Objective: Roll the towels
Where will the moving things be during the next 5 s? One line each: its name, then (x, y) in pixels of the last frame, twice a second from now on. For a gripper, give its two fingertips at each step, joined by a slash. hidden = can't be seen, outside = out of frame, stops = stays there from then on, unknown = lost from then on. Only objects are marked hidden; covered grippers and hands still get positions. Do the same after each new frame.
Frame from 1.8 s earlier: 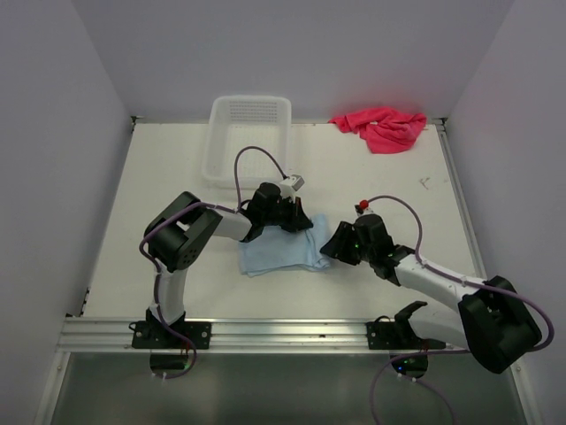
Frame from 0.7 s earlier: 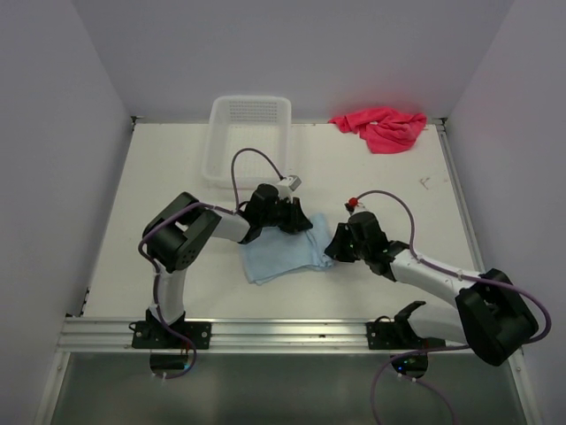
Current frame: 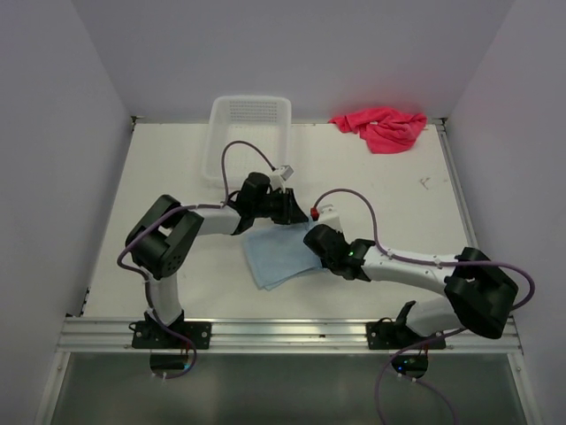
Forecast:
robot's left gripper: (304, 218)/(307, 219) (307, 216)/(310, 217) (310, 221)/(312, 221) (309, 231)/(309, 231) (308, 231)/(308, 231) (304, 231)/(304, 231) (304, 231)/(304, 231) (307, 224)/(307, 224) (311, 215)/(311, 215) (311, 233)/(311, 233) (308, 235)/(308, 235)
robot's right gripper: (328, 252)/(331, 251) (320, 253)/(322, 252) (318, 252)/(320, 251) (317, 253)/(319, 252) (315, 242)/(333, 239) (313, 249)/(328, 250) (313, 256)/(317, 256) (320, 255)/(323, 254) (320, 251)/(323, 250) (318, 252)/(322, 251) (309, 235)/(328, 232)

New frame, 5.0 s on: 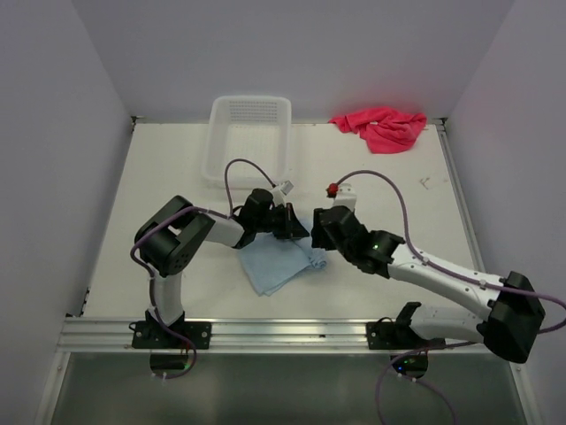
robot's left gripper: (308, 235)/(308, 235) (307, 235)/(307, 235) (306, 234)/(306, 234) (302, 223)/(302, 223) (301, 217)/(301, 217) (298, 238)/(298, 238) (296, 238)/(296, 238) (295, 239)/(295, 239) (294, 238)/(294, 238) (289, 222)/(289, 222) (296, 217)/(296, 217)
robot's right gripper: (313, 232)/(329, 231) (312, 251)/(323, 253) (308, 255)/(311, 256) (312, 254)/(313, 254) (309, 255)/(309, 254) (305, 257)/(306, 256) (307, 251)/(323, 248) (295, 261)/(309, 260) (297, 261)/(298, 261) (305, 256)/(306, 256) (299, 259)/(299, 259)

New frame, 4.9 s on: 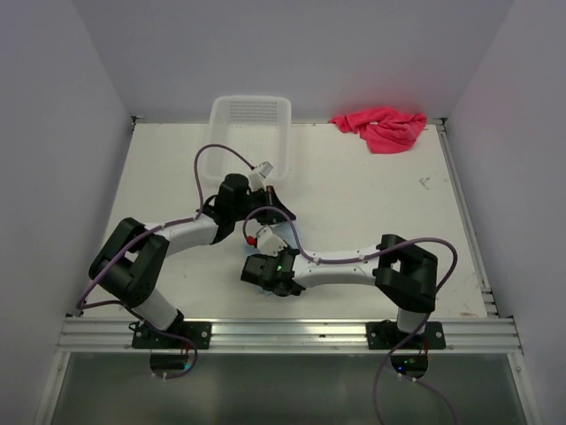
light blue towel: (274, 258) (274, 260) (274, 263) (274, 264) (275, 260) (275, 257) (276, 260) (276, 265) stops
robot's left gripper: (295, 217)/(295, 217) (291, 237)/(291, 237) (288, 243)/(288, 243) (286, 243)/(286, 243) (286, 243)/(286, 243) (284, 231)/(284, 231) (283, 227)/(283, 227) (283, 249)/(283, 249) stops
robot's right gripper: (302, 260)/(302, 259) (300, 261)/(300, 261) (293, 260)/(306, 253) (292, 264)/(309, 262) (297, 269)/(298, 268) (299, 262)/(300, 261) (287, 271)/(288, 270) (290, 274)/(293, 271) (279, 272)/(303, 259) (285, 273)/(306, 270) (290, 274)/(296, 272)

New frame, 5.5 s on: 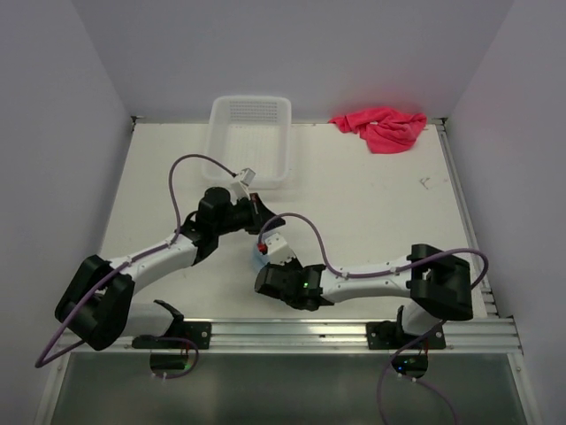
light blue towel: (277, 265) (270, 274) (269, 277) (268, 278) (266, 276) (265, 261) (266, 251) (261, 255) stops
robot's left gripper: (284, 221)/(284, 221) (279, 248)/(279, 248) (276, 258)/(276, 258) (276, 258)/(276, 258) (276, 254)/(276, 254) (253, 222)/(272, 217) (239, 248)/(263, 238) (243, 253)/(267, 241) (244, 264)/(269, 254) (250, 267)/(264, 261) (254, 266)/(261, 263)
robot's right gripper: (288, 274)/(294, 270) (275, 280)/(281, 274) (273, 283)/(294, 268) (272, 287)/(294, 278) (278, 288)/(285, 285) (280, 279)/(287, 275) (276, 271)/(283, 268) (264, 272)/(272, 269) (261, 274)/(268, 270) (258, 276)/(265, 273) (258, 280)/(278, 269)

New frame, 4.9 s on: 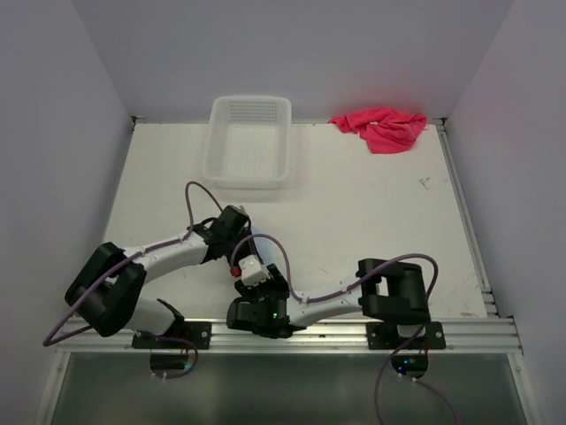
light blue towel: (257, 255) (257, 254) (249, 196) (248, 156) (255, 154) (264, 152) stops
robot's left gripper: (254, 266)/(261, 263) (253, 262)/(260, 260) (241, 218)/(249, 217) (236, 129)/(244, 129) (248, 159)/(255, 161) (260, 160)/(267, 162) (258, 160)/(278, 167) (255, 162)/(278, 169) (251, 154)/(275, 161) (245, 137)/(271, 144) (232, 136)/(261, 143)
robot's right gripper: (257, 280)/(275, 270) (276, 276)/(300, 265) (298, 270)/(324, 261) (327, 252)/(354, 246) (348, 250)/(376, 245) (347, 252)/(375, 247) (346, 250)/(375, 247) (345, 248)/(374, 245) (340, 245)/(369, 241) (344, 229)/(374, 228) (364, 173)/(384, 180)

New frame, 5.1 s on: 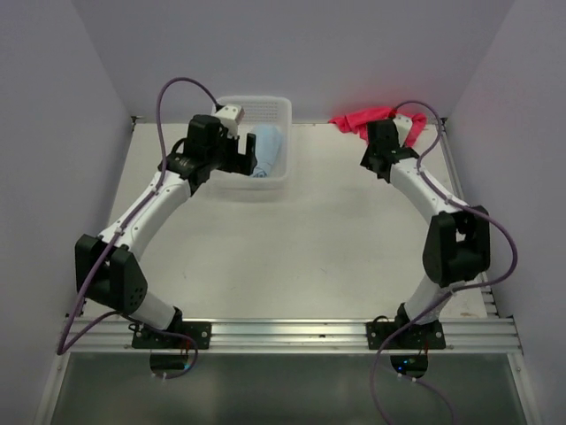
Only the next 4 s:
red towel: (383, 128) (383, 128) (383, 128) (383, 128) (381, 133) (374, 144) (353, 169) (330, 197) (306, 225)
robot's left gripper: (228, 155)/(256, 162) (229, 159)/(260, 167) (232, 173)/(262, 182) (235, 177)/(264, 186) (236, 177)/(265, 187) (233, 172)/(263, 180) (232, 172)/(262, 179) (198, 179)/(230, 176) (201, 187)/(232, 184)
robot's right gripper: (372, 162)/(384, 167) (367, 140)/(376, 143) (372, 141)/(382, 143) (370, 144)/(374, 144) (372, 158)/(372, 158) (371, 165)/(371, 165) (320, 227)/(320, 227) (245, 258)/(246, 257) (268, 243)/(278, 241)

